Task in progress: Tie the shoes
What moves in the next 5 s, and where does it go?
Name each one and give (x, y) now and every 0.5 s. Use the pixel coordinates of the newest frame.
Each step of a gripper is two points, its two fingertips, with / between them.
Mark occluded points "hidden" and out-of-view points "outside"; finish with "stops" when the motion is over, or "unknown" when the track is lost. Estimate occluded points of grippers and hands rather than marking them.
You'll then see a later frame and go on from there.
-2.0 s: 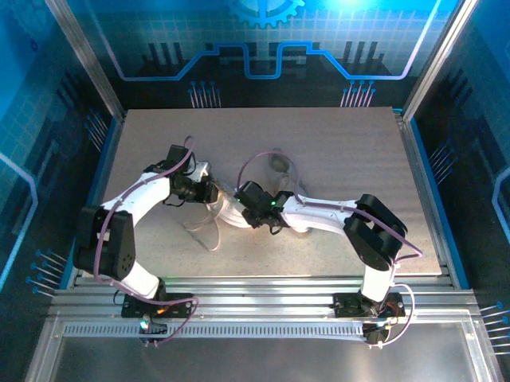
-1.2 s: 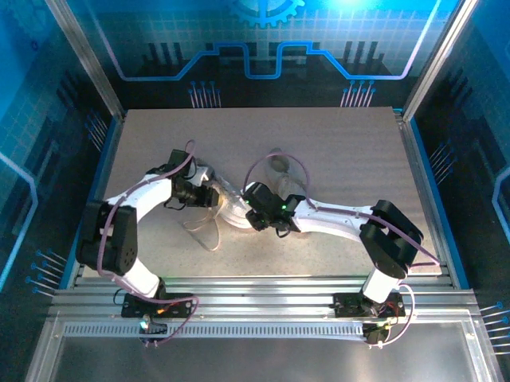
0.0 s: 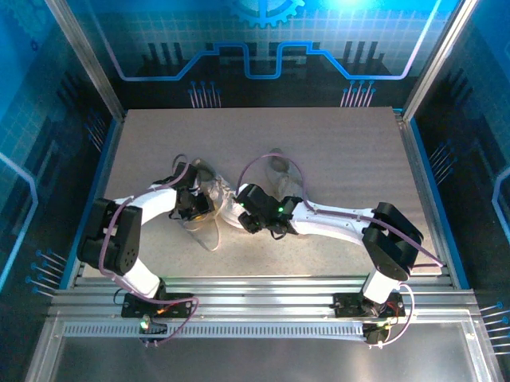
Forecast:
robot's left gripper: (202, 214)/(211, 210) (203, 214)/(207, 213) (202, 218)/(202, 218) (193, 208)/(193, 208) (187, 234)/(187, 234) (178, 250)/(178, 250) (177, 251)/(177, 251) (190, 240)/(190, 240) (204, 228)/(204, 228) (207, 226)/(207, 226) (196, 231)/(196, 231)
robot's right gripper: (246, 218)/(254, 212) (246, 219)/(254, 212) (237, 219)/(245, 212) (222, 224)/(230, 217) (198, 217)/(206, 210) (193, 236)/(200, 227) (193, 240)/(196, 234) (196, 213)/(196, 213) (203, 200)/(203, 200) (208, 208)/(208, 208) (198, 234)/(198, 234)

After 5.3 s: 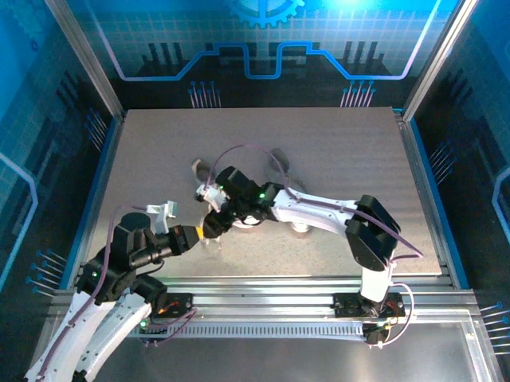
white shoelace: (214, 219) (217, 220) (217, 220) (222, 218) (228, 213) stops
robot's left gripper: (201, 231)/(202, 231) (201, 233)/(201, 233) (202, 233)/(202, 233) (200, 233)/(200, 233) (195, 231)/(195, 231) (196, 238)/(196, 238) (205, 230)/(205, 230) (212, 207)/(212, 207) (210, 191)/(210, 191) (214, 196)/(214, 196) (215, 197)/(216, 197)
robot's right gripper: (200, 231)/(207, 222) (233, 227)/(244, 218) (225, 249)/(235, 238) (235, 237)/(235, 237) (265, 204)/(265, 204) (270, 209)/(270, 209) (267, 234)/(275, 229) (245, 202)/(255, 197) (224, 188)/(233, 184) (225, 190)/(230, 187) (228, 185)/(228, 185)

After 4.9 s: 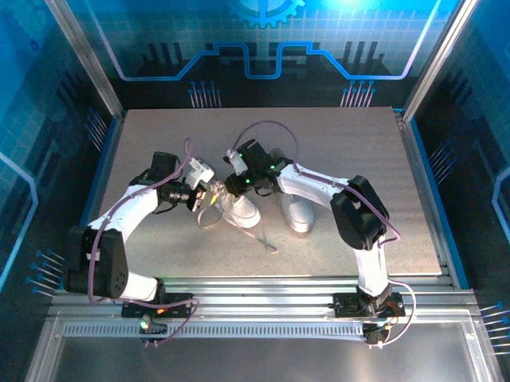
robot's left gripper: (215, 197)/(215, 197) (216, 195)/(216, 195) (224, 186)/(224, 187) (226, 185)/(226, 185) (226, 185)/(226, 185) (226, 184)/(226, 185) (226, 185)/(226, 185) (226, 183)/(227, 185) (211, 171)/(218, 178) (221, 232)/(230, 233) (231, 223)/(241, 222)
robot's right gripper: (228, 187)/(229, 186) (228, 181)/(228, 181) (227, 180)/(227, 180) (233, 178)/(241, 176) (231, 175)/(239, 175) (225, 175)/(231, 177) (228, 174)/(228, 174) (233, 173)/(233, 173) (236, 150)/(236, 150) (239, 150)/(239, 150) (240, 152)/(240, 152)

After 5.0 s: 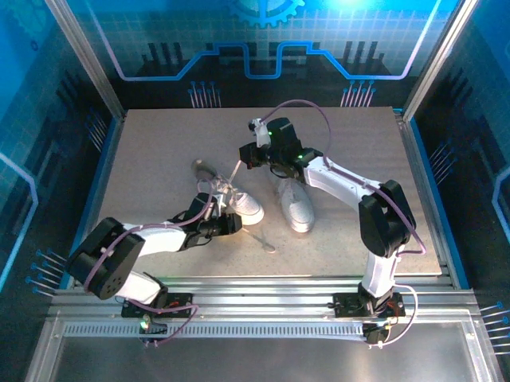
white shoelace: (234, 206) (229, 199) (220, 196) (211, 193) (211, 191) (225, 190) (225, 190) (223, 190) (220, 191) stops
robot's left gripper: (231, 223)/(241, 222) (214, 210)/(214, 210) (169, 205)/(170, 204) (160, 209)/(160, 209) (186, 194)/(186, 194) (224, 184)/(238, 187) (209, 159)/(225, 164) (223, 141)/(224, 142) (204, 137)/(204, 137) (199, 141)/(200, 141) (200, 143)/(200, 143)
robot's right gripper: (240, 152)/(240, 152) (252, 145)/(252, 145) (271, 126)/(271, 126) (280, 112)/(280, 112) (279, 108)/(279, 108) (220, 123)/(220, 123) (217, 126)/(217, 126) (215, 128)/(215, 128) (237, 179)/(247, 171) (238, 224)/(249, 217) (240, 230)/(251, 225)

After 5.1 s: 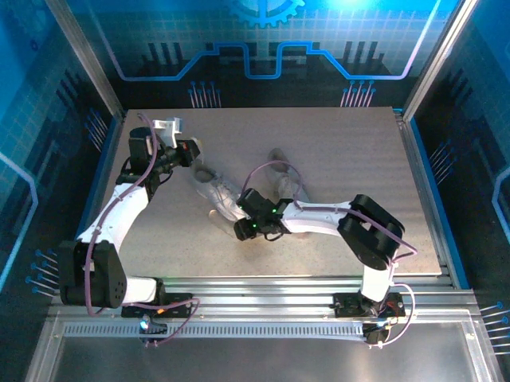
white sneaker: (226, 195) (226, 195) (226, 194) (226, 194) (226, 194) (226, 194) (226, 194) (224, 204) stops
white shoelace: (218, 190) (218, 192) (220, 193) (222, 190) (224, 187) (222, 183) (221, 182) (222, 186) (227, 188) (231, 189) (235, 191)
robot's left gripper: (200, 143)/(200, 143) (199, 145)/(199, 145) (190, 146)/(190, 146) (170, 166)/(170, 166) (164, 177)/(164, 177) (167, 155)/(168, 155) (169, 152)/(169, 152) (171, 141)/(171, 141) (202, 129)/(202, 129) (193, 132)/(193, 132) (234, 131)/(234, 131)
robot's right gripper: (241, 231)/(251, 227) (248, 228)/(248, 228) (249, 209)/(249, 209) (264, 153)/(264, 153) (251, 148)/(252, 147) (230, 185)/(235, 173) (225, 188)/(226, 185) (222, 198)/(222, 198) (221, 201)/(221, 201) (229, 196)/(229, 196) (220, 207)/(226, 197)

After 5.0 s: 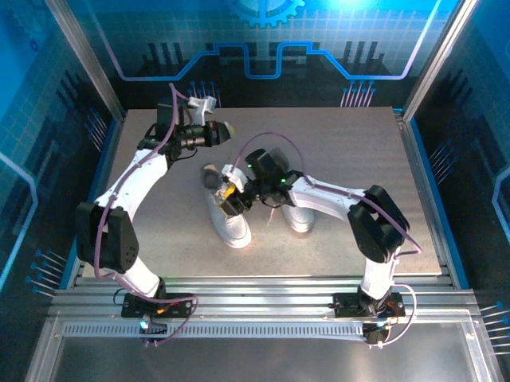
white sneaker: (226, 206) (226, 206) (226, 206) (226, 206) (226, 206) (226, 206) (226, 206) (219, 210) (219, 210) (223, 198) (238, 190)
white shoelace: (235, 191) (235, 191) (235, 191) (236, 192) (237, 193) (237, 193) (237, 193) (232, 197) (232, 197) (240, 186) (254, 177)
robot's left gripper: (234, 131)/(234, 131) (237, 133)/(237, 133) (238, 133)/(238, 133) (210, 147)/(219, 146) (216, 211)/(225, 208) (216, 204)/(225, 199) (217, 200)/(217, 200) (200, 201)/(200, 201) (200, 206)/(200, 206) (194, 207)/(194, 207) (193, 203)/(197, 201)
robot's right gripper: (221, 207)/(226, 196) (226, 179)/(234, 171) (220, 170)/(221, 170) (221, 168)/(221, 168) (221, 167)/(221, 167) (220, 170)/(220, 170) (223, 169)/(223, 169) (237, 171)/(237, 171) (243, 171)/(243, 171) (261, 161)/(261, 161) (258, 157)/(258, 157)

